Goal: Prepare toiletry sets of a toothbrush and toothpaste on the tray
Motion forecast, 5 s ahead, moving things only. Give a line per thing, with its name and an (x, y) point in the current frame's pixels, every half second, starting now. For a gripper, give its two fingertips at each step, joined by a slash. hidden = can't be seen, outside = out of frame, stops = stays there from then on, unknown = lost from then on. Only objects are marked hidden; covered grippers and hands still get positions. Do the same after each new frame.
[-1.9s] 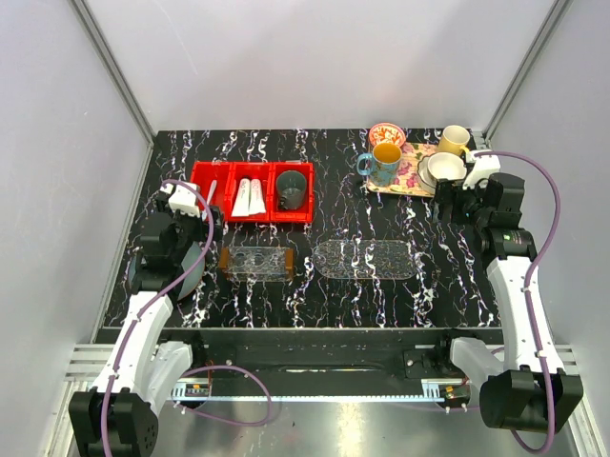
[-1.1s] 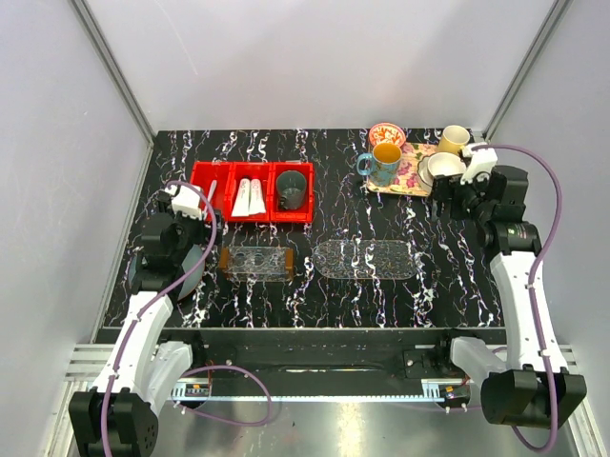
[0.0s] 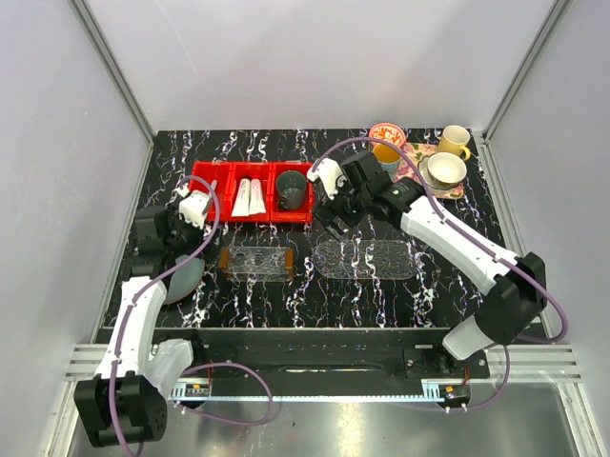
clear holder with wooden ends: (256, 263) (256, 263) (256, 263) (256, 263) (256, 263) (259, 261) (277, 256) (295, 250) (326, 246) (352, 249) (355, 255)
robot's left gripper: (195, 228)/(223, 242) (200, 243)/(223, 259) (188, 244)/(213, 257) (188, 245)/(212, 258) (188, 245)/(211, 258) (188, 244)/(211, 257) (189, 243)/(212, 257) (190, 240)/(213, 253) (192, 239)/(214, 252) stops
robot's right gripper: (326, 231)/(345, 205) (301, 259)/(312, 230) (277, 267)/(283, 236) (275, 273)/(279, 244) (276, 276)/(278, 247) (278, 274)/(279, 249) (282, 274)/(283, 249) (300, 270)/(301, 243) (344, 257)/(348, 230) (371, 267)/(374, 241) (371, 266)/(374, 241)

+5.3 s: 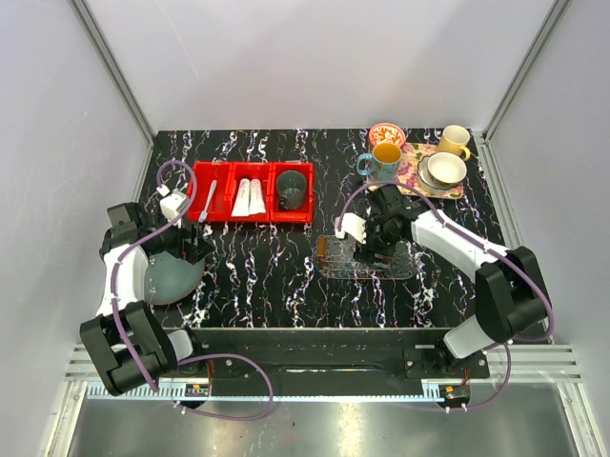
robot's left gripper: (193, 235)/(214, 247) (192, 234)/(214, 246) (193, 234)/(214, 247) (193, 234)/(215, 247) (193, 234)/(214, 247) (193, 234)/(214, 247) (194, 232)/(215, 245) (199, 219)/(220, 233) stops
robot's right gripper: (372, 267)/(374, 242) (371, 268)/(373, 243) (372, 267)/(373, 242) (372, 267)/(373, 242) (373, 267)/(373, 242) (373, 266)/(374, 237) (370, 252)/(373, 221) (364, 239)/(371, 212) (356, 228)/(365, 210) (355, 226)/(363, 210) (356, 232)/(364, 217)

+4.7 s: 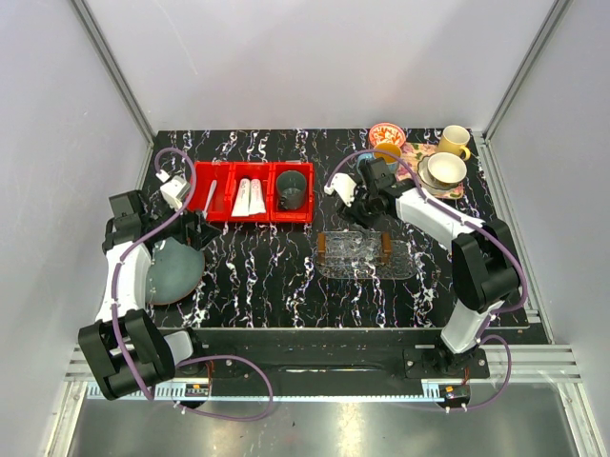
robot's left gripper: (199, 217)/(220, 231) (199, 219)/(220, 233) (198, 219)/(220, 233) (198, 219)/(220, 232) (205, 210)/(228, 223) (235, 168)/(258, 184) (273, 164)/(288, 186) (289, 181)/(296, 203) (290, 189)/(293, 204) (294, 197)/(296, 203) (295, 200)/(295, 201)
robot's right gripper: (356, 229)/(363, 213) (356, 233)/(364, 217) (348, 228)/(357, 211) (340, 236)/(348, 218) (341, 217)/(353, 197) (359, 199)/(378, 182) (386, 201)/(411, 188) (394, 214)/(420, 203) (396, 217)/(421, 206) stops

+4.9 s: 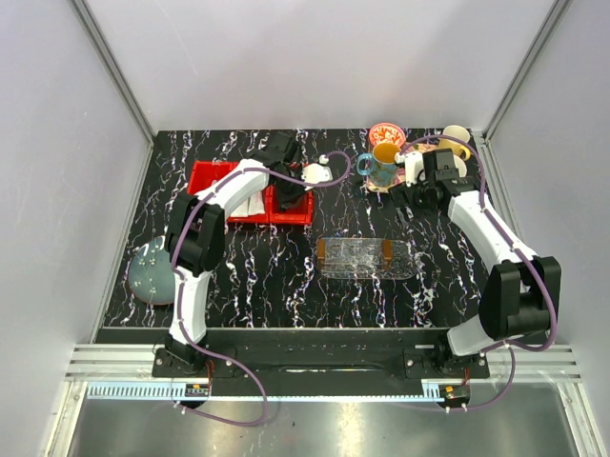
dark green cup: (290, 189) (289, 186) (298, 188) hidden hidden hidden hidden hidden (381, 170) (409, 199) (420, 229)
robot's left gripper: (295, 200)/(295, 201) (294, 196)/(294, 198) (307, 190)/(307, 191) (323, 206)/(323, 208) (327, 208)/(327, 209) (329, 204)/(329, 205) (333, 203)/(333, 204) (336, 193)/(337, 207) (328, 175)/(338, 204) (276, 161)/(295, 187) (261, 178)/(280, 201)
robot's right gripper: (400, 220)/(424, 209) (398, 213)/(422, 202) (387, 156)/(408, 148) (359, 168)/(376, 159) (345, 176)/(362, 167) (335, 190)/(350, 183) (340, 185)/(343, 184) (348, 184)/(349, 183) (367, 182)/(368, 181) (424, 191)/(425, 190) (425, 224)/(426, 222)

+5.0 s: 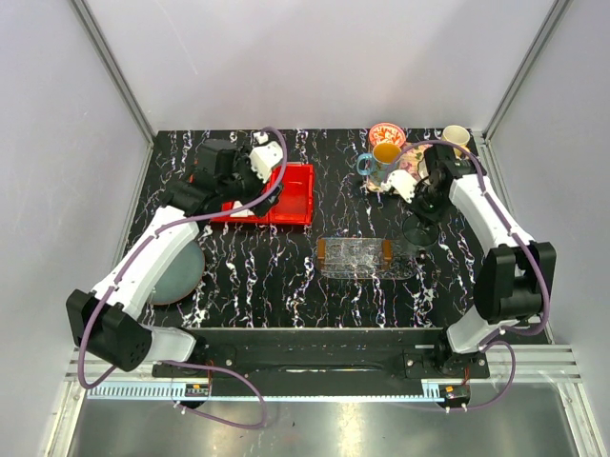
dark green cup: (420, 231) (416, 242) (413, 250) stops
robot's right gripper: (425, 225)/(426, 223) (417, 230)/(418, 229) (413, 234)/(413, 233) (410, 239)/(410, 238) (409, 237)/(409, 236) (407, 238)/(406, 237) (407, 239)/(406, 237) (405, 239)/(404, 237) (405, 243)/(402, 235) stops

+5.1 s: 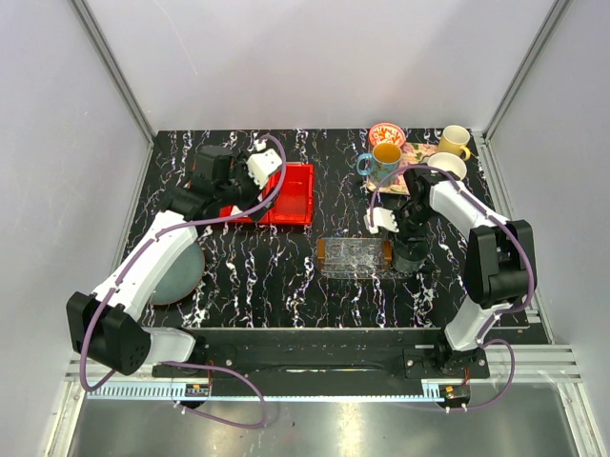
robot's left gripper: (255, 181)/(273, 203) (249, 177)/(268, 198) (224, 173)/(248, 187) (227, 167)/(250, 175) (238, 176)/(255, 181) (247, 184)/(263, 188) (249, 191)/(262, 194) (250, 194)/(263, 197) stops
robot's right gripper: (406, 246)/(404, 238) (405, 234)/(403, 221) (400, 205)/(406, 190) (394, 194)/(405, 184) (395, 196)/(407, 189) (395, 202)/(409, 195) stops

